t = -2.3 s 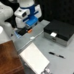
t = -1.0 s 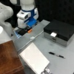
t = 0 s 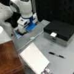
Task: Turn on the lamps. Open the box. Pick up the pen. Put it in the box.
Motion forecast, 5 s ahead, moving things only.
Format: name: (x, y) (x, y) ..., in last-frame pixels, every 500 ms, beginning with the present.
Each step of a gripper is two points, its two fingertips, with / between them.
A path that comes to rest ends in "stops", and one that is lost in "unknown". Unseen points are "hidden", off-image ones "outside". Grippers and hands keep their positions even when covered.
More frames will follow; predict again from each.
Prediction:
gripper: (27, 33)/(32, 28) (25, 33)/(30, 28) (26, 31)/(28, 29) (28, 32)/(28, 32) (30, 37)/(30, 37) (31, 38)/(31, 38) (32, 38)/(32, 38) (32, 39)/(32, 39) (31, 40)/(31, 40) (30, 39)/(30, 39) (30, 34)/(30, 34)

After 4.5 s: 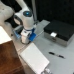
gripper: (30, 39)/(30, 39) (30, 34)/(30, 34) (29, 31)/(29, 31) (29, 30)/(30, 29) (28, 31)/(33, 27) (31, 33)/(37, 28) (37, 34)/(43, 28) (39, 35)/(46, 28) (42, 35)/(48, 27) (47, 37)/(52, 29) (50, 39)/(55, 30)

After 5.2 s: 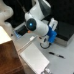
black box lid with white tab: (61, 28) (61, 28) (61, 28) (61, 28) (61, 28) (61, 28) (61, 28) (61, 28) (61, 28) (61, 27) (61, 25)
gripper: (51, 39)/(55, 30) (51, 39)/(55, 31) (51, 40)/(55, 32) (51, 39)/(55, 31) (51, 39)/(55, 31) (52, 38)/(55, 30) (51, 38)/(54, 30) (52, 35)/(53, 33) (54, 34)/(54, 33) (54, 33)/(54, 32) (54, 28)/(54, 27)

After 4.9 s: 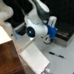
black box lid with white tab: (61, 25) (62, 23) (63, 20) (63, 19) (64, 17) (65, 16) (66, 16) (66, 15) (66, 15) (65, 16) (65, 16)
gripper: (54, 29)/(54, 28) (54, 24)/(55, 23) (56, 19)/(56, 19) (57, 16)/(57, 15) (59, 13)/(59, 12) (61, 9)/(61, 9) (62, 9)/(63, 8) (64, 8)/(64, 7) (64, 8)/(64, 7) (61, 12)/(65, 6) (60, 13)/(66, 4)

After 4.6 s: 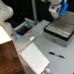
black box lid with white tab: (65, 16) (65, 16) (65, 16) (66, 16) (67, 15) (67, 15) (67, 15) (68, 14) (68, 14) stops
gripper: (61, 12)/(65, 5) (60, 13)/(66, 4) (60, 14)/(65, 5) (60, 13)/(66, 5) (60, 12)/(66, 5) (60, 12)/(65, 5) (60, 13)/(65, 6) (60, 12)/(66, 5) (60, 10)/(66, 3) (61, 9)/(66, 2) (62, 8)/(67, 0)

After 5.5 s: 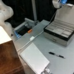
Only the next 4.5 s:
gripper: (61, 7)/outside (59, 7)/outside (55, 12)/(60, 4) (51, 19)/(56, 11) (47, 24)/(52, 17) (47, 32)/(52, 26) (48, 40)/(51, 33) (50, 47)/(50, 39) (52, 51)/(52, 43) (54, 53)/(52, 45)

